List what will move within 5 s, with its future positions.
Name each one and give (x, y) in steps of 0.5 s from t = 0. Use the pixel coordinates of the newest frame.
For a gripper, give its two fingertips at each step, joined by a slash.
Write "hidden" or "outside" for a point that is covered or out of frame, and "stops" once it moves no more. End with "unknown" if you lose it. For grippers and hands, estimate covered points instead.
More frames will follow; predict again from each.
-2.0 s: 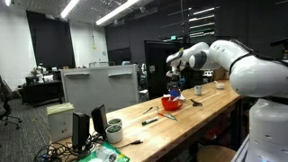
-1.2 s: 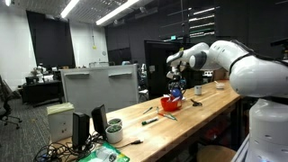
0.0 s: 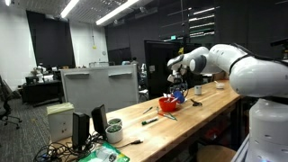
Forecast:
gripper: (174, 97)/(183, 95) (174, 97)/(183, 95) (174, 98)/(182, 96) (173, 97)/(183, 95) (172, 96)/(182, 95) (171, 93)/(180, 91) (170, 91)/(179, 90) (167, 89)/(176, 88) (166, 87)/(175, 86) (166, 87)/(175, 86) (164, 88)/(172, 87)

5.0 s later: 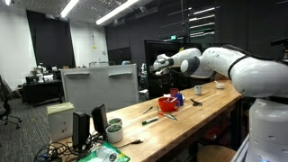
gripper: (164, 88)/(172, 87) (161, 90)/(170, 88) (161, 91)/(169, 89) (160, 93)/(168, 91) (160, 92)/(168, 90) (160, 93)/(169, 90) (162, 95)/(170, 91) (165, 96)/(173, 93) (166, 98)/(173, 94) (167, 100)/(175, 96) (169, 102)/(175, 98)

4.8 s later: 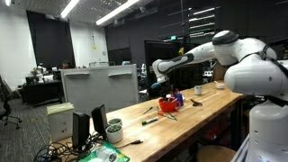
red bowl with utensils: (168, 105) (167, 104) (165, 103) (163, 102) (161, 101) (159, 100) (156, 97) (148, 97) (139, 101) (132, 108) (132, 109)
gripper: (168, 101)/(175, 97) (171, 102)/(174, 100) (172, 101)/(173, 100) (168, 97)/(169, 97) (166, 97)/(166, 96) (165, 95)/(165, 95) (163, 92)/(163, 91) (155, 91)/(156, 91) (144, 98)/(145, 98) (139, 104)/(139, 104) (140, 106)/(141, 105)

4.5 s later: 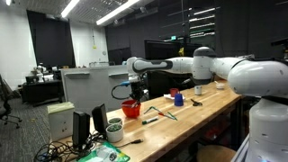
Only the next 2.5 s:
gripper: (139, 105)/(139, 104) (139, 106)/(142, 105) (137, 104)/(144, 102) (138, 96)/(147, 93) (146, 88)/(154, 86) (151, 85)/(159, 83)

